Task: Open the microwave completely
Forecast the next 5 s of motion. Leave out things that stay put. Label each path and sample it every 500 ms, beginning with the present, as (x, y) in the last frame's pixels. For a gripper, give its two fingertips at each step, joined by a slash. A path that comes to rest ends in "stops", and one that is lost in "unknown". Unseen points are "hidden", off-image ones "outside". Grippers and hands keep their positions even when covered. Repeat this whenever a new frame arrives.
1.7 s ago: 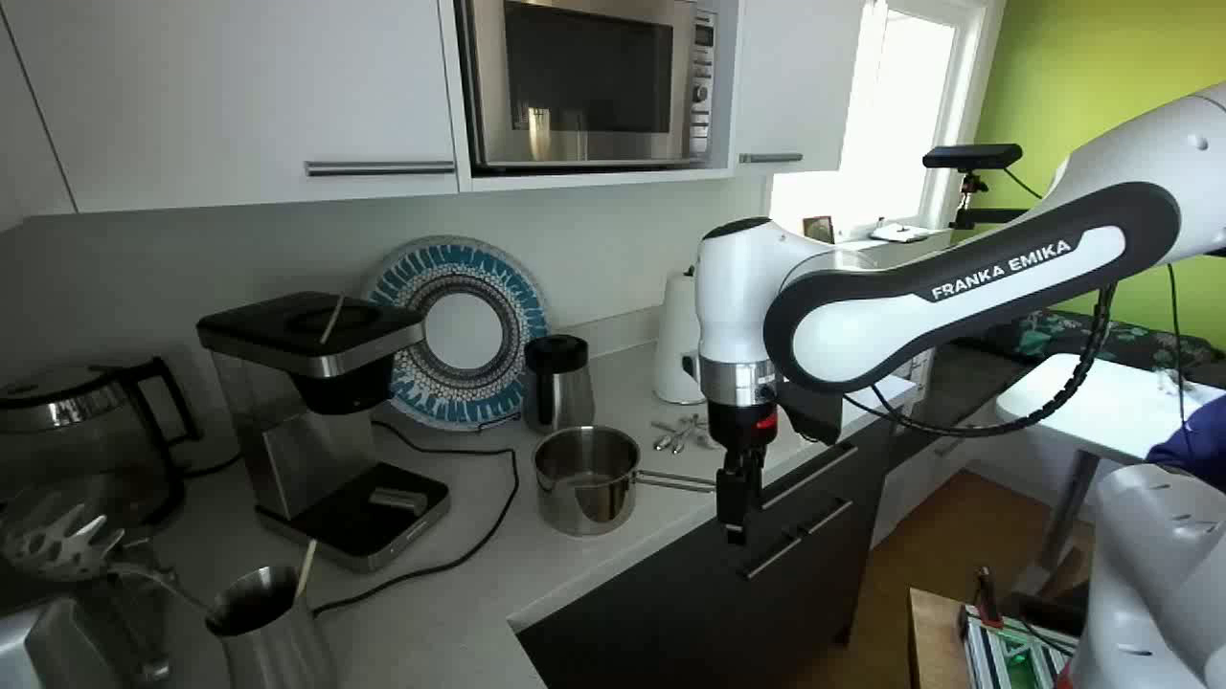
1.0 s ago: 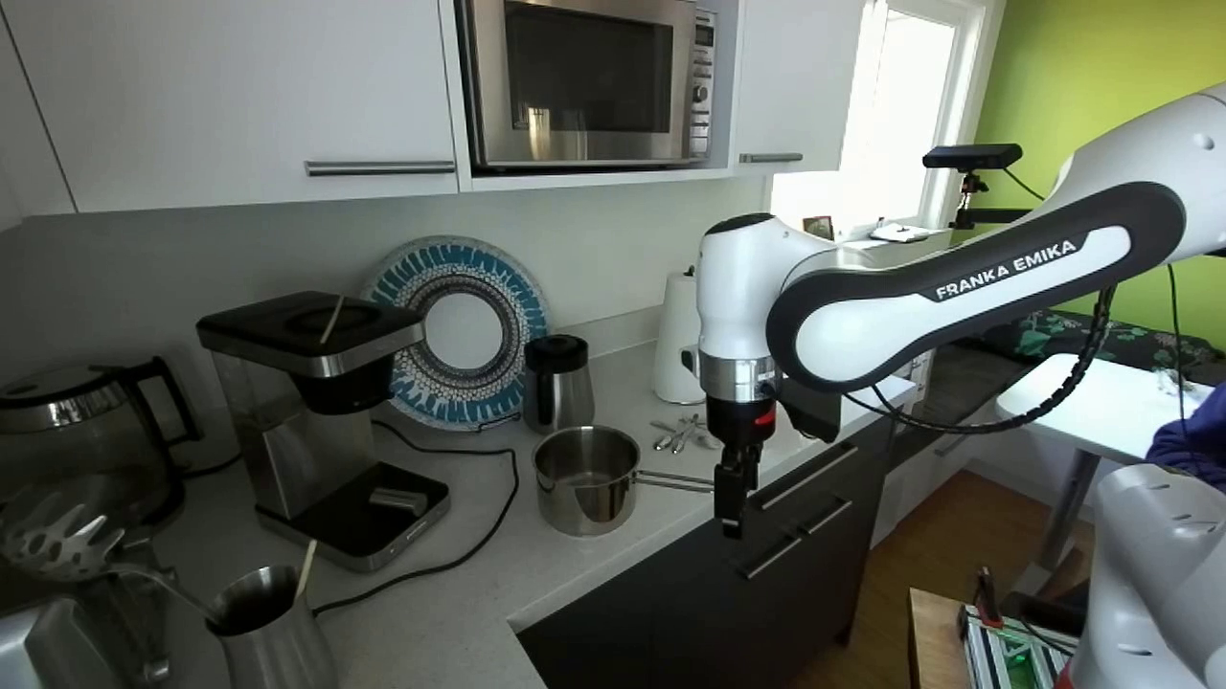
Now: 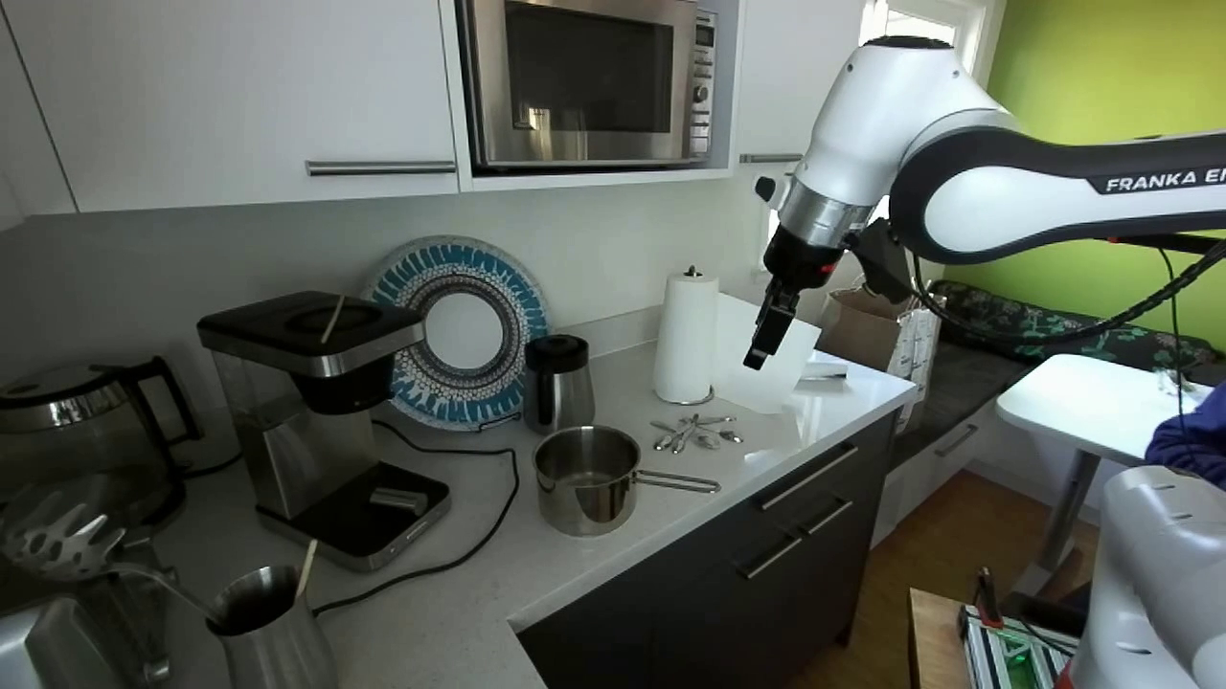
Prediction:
gripper: (760, 325)/(750, 363) (776, 248)/(777, 266) (819, 205)/(823, 212) (766, 196)/(770, 210) (787, 163)/(794, 175) (781, 146)/(784, 162) (775, 117)/(765, 130) (753, 127)/(741, 132) (762, 161)/(750, 166) (760, 179)/(752, 181) (754, 173)/(747, 176)

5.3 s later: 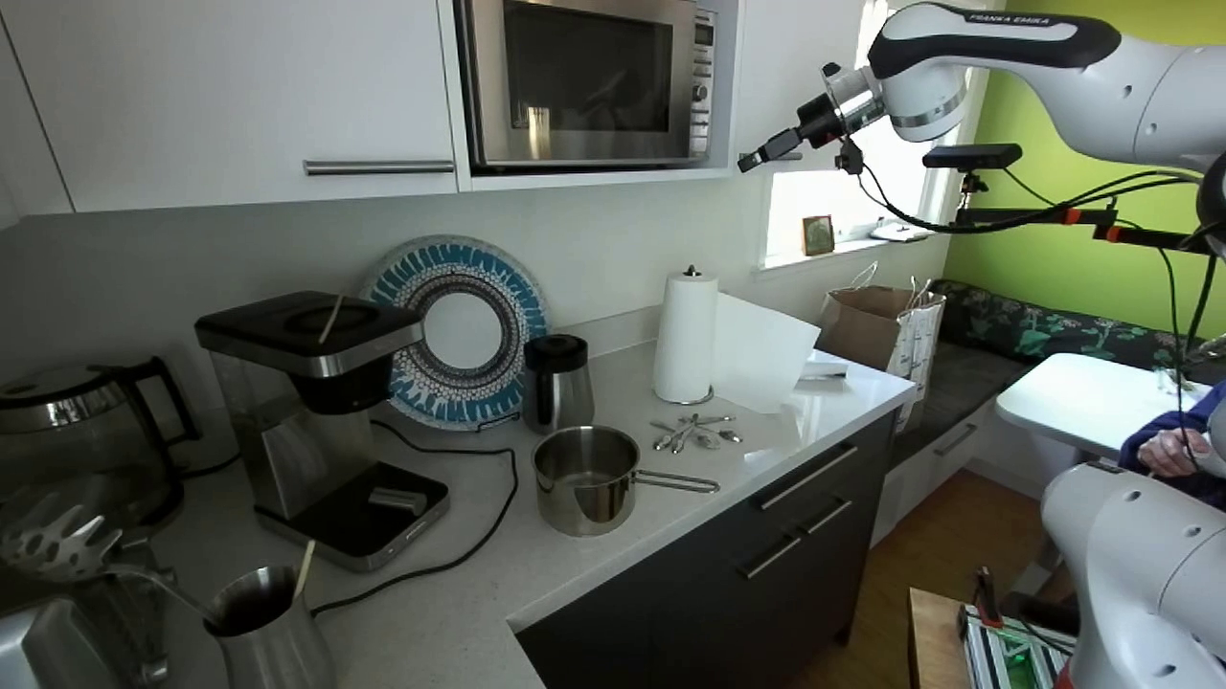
gripper: (744, 166)/(740, 171) (724, 164)/(722, 173) (691, 163)/(690, 175) (684, 159)/(687, 169) (694, 138)/(703, 137) (720, 137)/(735, 123) (786, 101)/(796, 76) (867, 83)/(866, 71) (835, 141)/(848, 132) (751, 184)/(773, 178) (732, 169)/(758, 174)

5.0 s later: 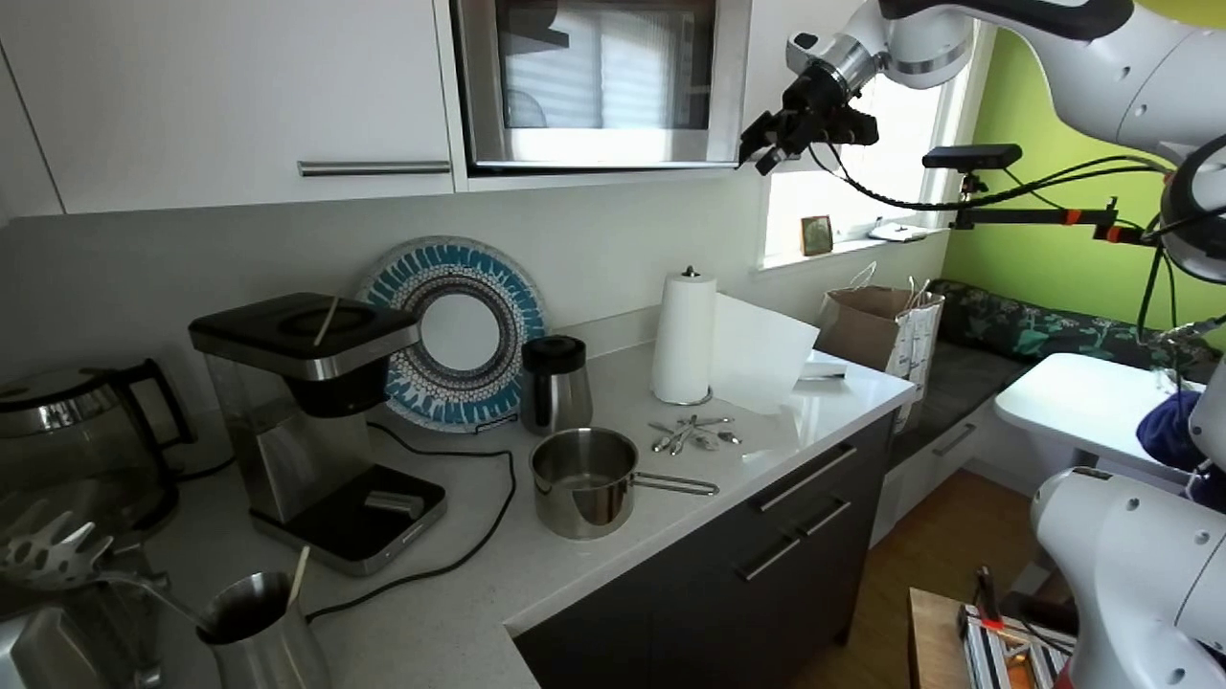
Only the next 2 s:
stainless steel microwave door: (603, 73) (605, 73) (601, 71) (581, 72) (561, 73)
gripper: (732, 169)/(758, 174) (700, 161)/(731, 175) (688, 155)/(742, 164) (702, 109)/(782, 112) (754, 99)/(818, 96)

